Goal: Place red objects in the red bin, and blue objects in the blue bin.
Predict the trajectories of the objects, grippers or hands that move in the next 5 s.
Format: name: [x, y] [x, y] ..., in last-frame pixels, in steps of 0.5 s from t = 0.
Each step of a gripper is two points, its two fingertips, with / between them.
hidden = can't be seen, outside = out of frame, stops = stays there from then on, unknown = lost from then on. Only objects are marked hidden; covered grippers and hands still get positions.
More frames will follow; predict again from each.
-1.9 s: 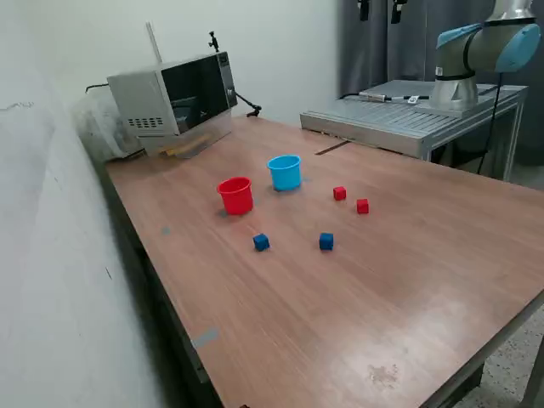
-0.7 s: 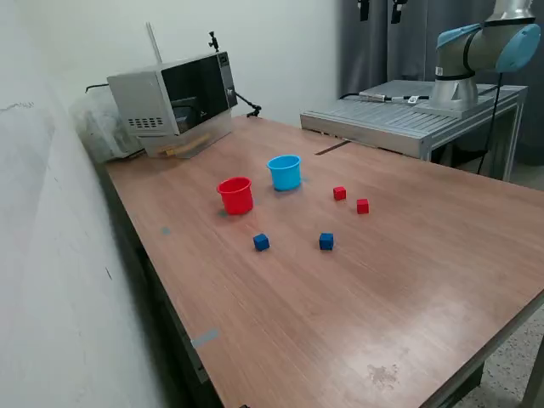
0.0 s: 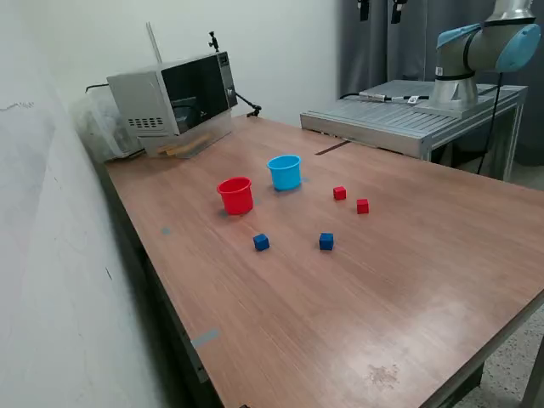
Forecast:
gripper: [365, 21]/[394, 23] [365, 20]/[394, 23] [365, 20]/[394, 23] [366, 20]/[395, 23] [365, 19]/[395, 22] [367, 25]/[396, 26] [358, 78]/[384, 82] [338, 131]/[358, 140] [336, 162]/[355, 172] [340, 178]/[360, 190] [338, 180]/[353, 194]

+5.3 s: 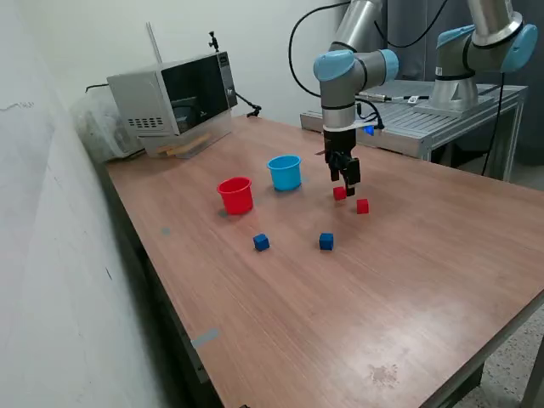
red cube: [339, 193] [339, 193] [336, 193] [311, 179] [276, 160] [242, 143] [231, 156] [234, 171] [236, 182] [236, 184] hidden
gripper: [337, 180]/[351, 194] [339, 189]/[344, 194] [338, 191]/[338, 191] [314, 179]/[314, 179] [272, 154]/[272, 154] [242, 142]/[242, 142] [231, 156]/[231, 156] [235, 173]/[235, 173] [235, 179]/[235, 179] [232, 162]/[241, 181] [245, 142]/[266, 159]

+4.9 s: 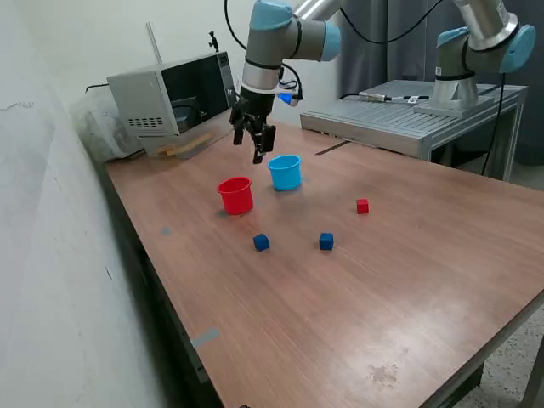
red cube: [362, 206] [362, 206] [362, 206] [362, 206] [362, 206] [362, 206] [362, 206] [363, 206] [364, 203] [328, 182] [280, 159]
gripper: [238, 144]/[256, 162] [289, 149]/[322, 157] [331, 163]/[366, 164] [347, 174]/[385, 172] [351, 184]/[389, 182] [353, 195]/[390, 192] [353, 201]/[390, 198] [371, 207]/[371, 207] [368, 206]/[368, 206] [331, 182]/[331, 182] [275, 152]/[275, 152]

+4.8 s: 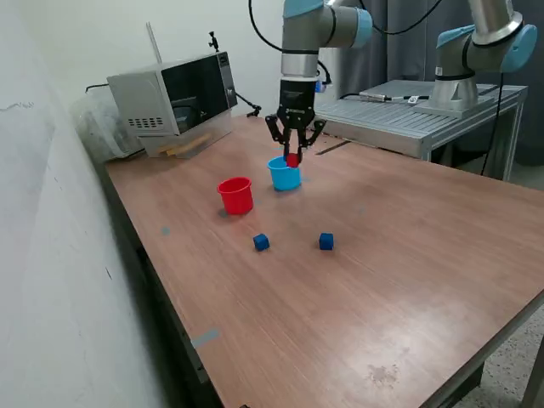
red cube: [292, 161] [261, 155] [238, 155] [232, 162] [231, 167] hidden hidden hidden hidden hidden hidden
gripper: [294, 161]/[294, 161] [254, 149]/[254, 149] [236, 154]/[236, 154] [231, 162]/[231, 162] [230, 168]/[230, 168] [221, 160]/[245, 170] [238, 169]/[268, 178] [281, 184]/[318, 187] [322, 197]/[364, 196] [339, 211]/[381, 208] [327, 221]/[369, 219]

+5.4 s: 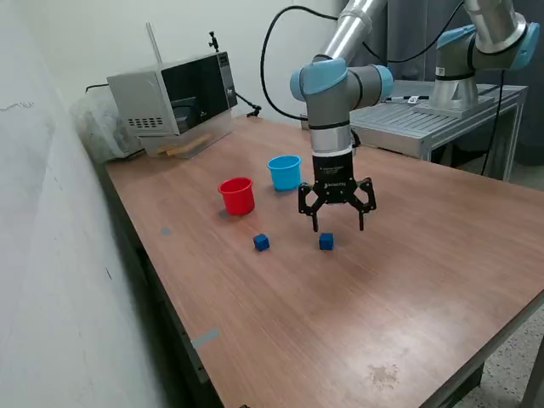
blue cube: [326, 241] [326, 241] [325, 241] [321, 239] [311, 221] [303, 181] [298, 169] [294, 158] [290, 146] hidden hidden
gripper: [319, 231]/[361, 229] [314, 237]/[356, 237] [311, 239]/[352, 239] [323, 243]/[323, 243] [311, 224]/[311, 224] [304, 182]/[304, 182] [297, 155]/[297, 155] [291, 145]/[291, 145] [290, 147]/[290, 147] [280, 152]/[280, 152] [269, 147]/[292, 155]

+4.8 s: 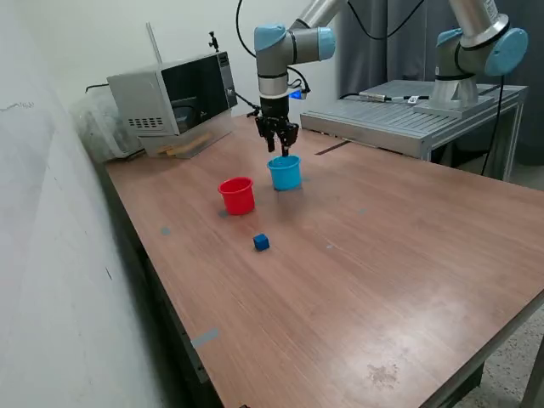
blue cube: [261, 242] [261, 242] [261, 242] [261, 242] [261, 242] [261, 242] [261, 242] [261, 242] [258, 240] [250, 229] [247, 216]
gripper: [279, 154]/[279, 154] [272, 149]/[298, 157] [289, 158]/[318, 169] [295, 185]/[319, 199] [276, 206]/[294, 223] [264, 219]/[280, 238] [255, 229]/[270, 248] [252, 232]/[269, 252] [258, 246]/[258, 246] [247, 237]/[247, 237] [253, 202]/[253, 202]

